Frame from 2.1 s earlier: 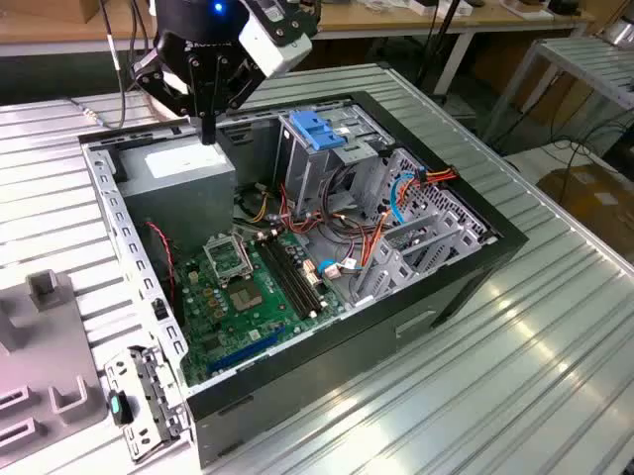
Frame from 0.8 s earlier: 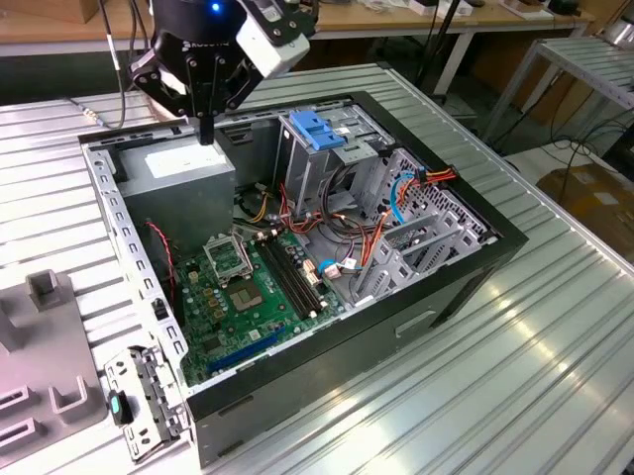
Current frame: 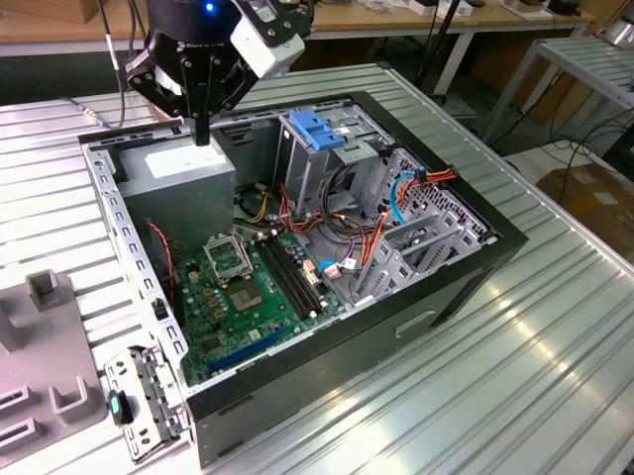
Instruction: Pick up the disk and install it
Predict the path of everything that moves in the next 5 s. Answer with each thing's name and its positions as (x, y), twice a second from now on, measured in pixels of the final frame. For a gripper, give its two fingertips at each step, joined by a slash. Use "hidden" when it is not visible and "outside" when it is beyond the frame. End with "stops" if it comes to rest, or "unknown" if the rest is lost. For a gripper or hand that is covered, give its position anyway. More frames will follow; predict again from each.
gripper: (205, 144)/(204, 144) (202, 145)/(202, 145) (200, 145)/(199, 145) (197, 146)/(197, 146) (195, 146)/(195, 146) (193, 147)/(192, 147) (191, 147)/(191, 147) (189, 148)/(189, 148) (187, 148)/(187, 148) stops

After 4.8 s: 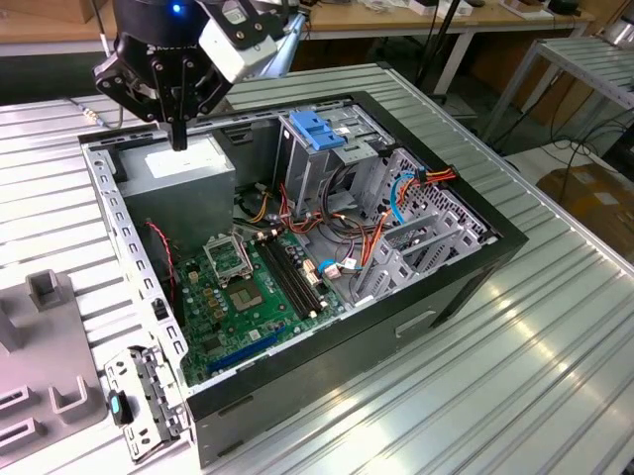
gripper: (184, 149)/(183, 149) (181, 150)/(180, 150) (179, 150)/(178, 150) (177, 150)/(176, 151) (174, 151)/(174, 151) (172, 152)/(171, 152) (169, 152)/(169, 152) (167, 153)/(167, 153) (165, 153)/(164, 153) stops

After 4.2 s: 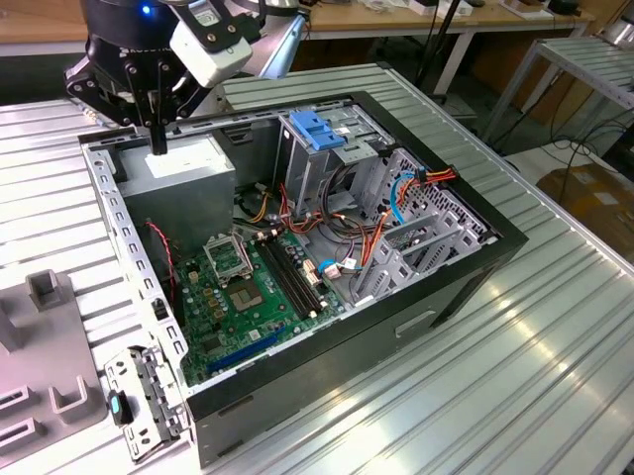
gripper: (164, 153)/(164, 154) (163, 154)/(162, 154) (161, 154)/(160, 154) (159, 155)/(158, 155) (157, 155)/(156, 155) (156, 156)/(155, 156) (154, 156)/(153, 156) (153, 156)/(152, 156) stops

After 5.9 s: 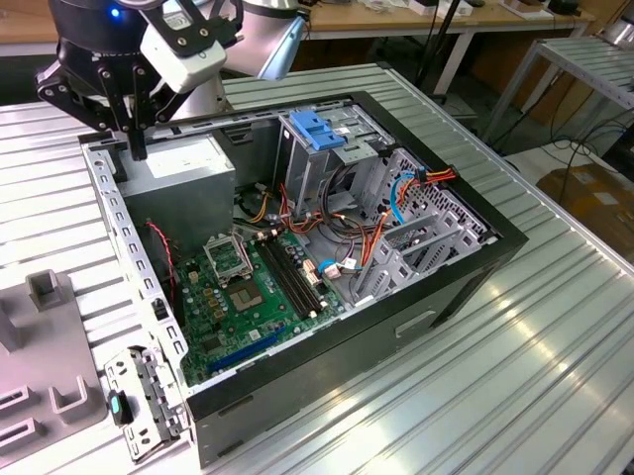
gripper: (144, 159)/(144, 159) (141, 160)/(141, 160) (140, 160)/(139, 160) (138, 160)/(138, 160) (136, 161)/(136, 161) (135, 161)/(134, 161) (133, 162)/(133, 162) (131, 162)/(131, 162) (130, 162)/(129, 163) stops

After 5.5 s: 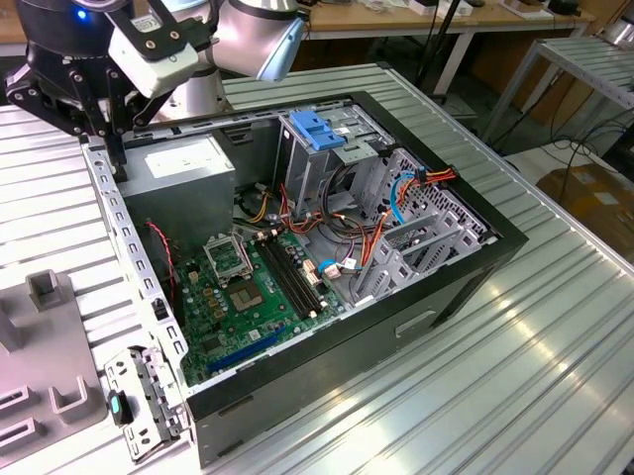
gripper: (124, 164)/(123, 164) (122, 164)/(122, 164) (121, 165)/(120, 165) (119, 165)/(118, 165) (117, 165)/(116, 166) (115, 166)/(114, 166) (113, 166)/(113, 166) (112, 167)/(111, 167) stops

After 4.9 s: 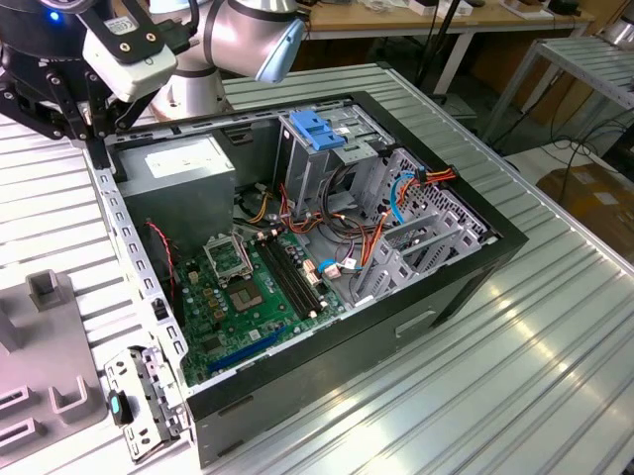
gripper: (107, 168)/(107, 168) (106, 168)/(105, 168) (104, 169)/(103, 169) (102, 169)/(101, 169) (100, 170)/(100, 170) (98, 170)/(98, 170) (97, 170)/(96, 171) (95, 171)/(95, 171) stops

